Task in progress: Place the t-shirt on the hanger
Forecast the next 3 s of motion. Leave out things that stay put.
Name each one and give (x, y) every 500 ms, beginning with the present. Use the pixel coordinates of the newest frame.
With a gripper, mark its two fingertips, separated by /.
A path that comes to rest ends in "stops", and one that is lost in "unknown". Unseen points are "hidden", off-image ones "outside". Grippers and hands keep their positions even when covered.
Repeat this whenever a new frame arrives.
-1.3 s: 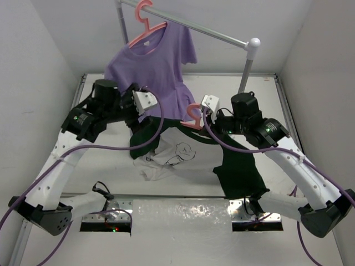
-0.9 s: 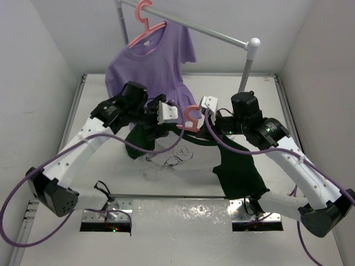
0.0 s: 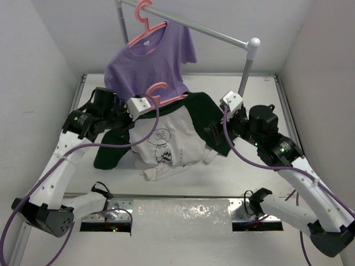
white t-shirt with green sleeves: (164, 135) (160, 105) (174, 86) (182, 87) stops
pink plastic hanger: (158, 103) (158, 58) (175, 37) (185, 40) (188, 41) stops
robot's left gripper: (134, 124)/(135, 126) (134, 70)/(136, 72) (162, 65)/(164, 67) (169, 70)/(171, 72) (140, 82)/(158, 100) (110, 147)/(125, 163) (99, 147)/(117, 158)
robot's right gripper: (205, 127)/(222, 110) (214, 130)/(232, 115) (214, 132)/(232, 118) (211, 139)/(229, 126) (213, 151)/(231, 142) (220, 161)/(239, 158) (225, 156)/(245, 157)

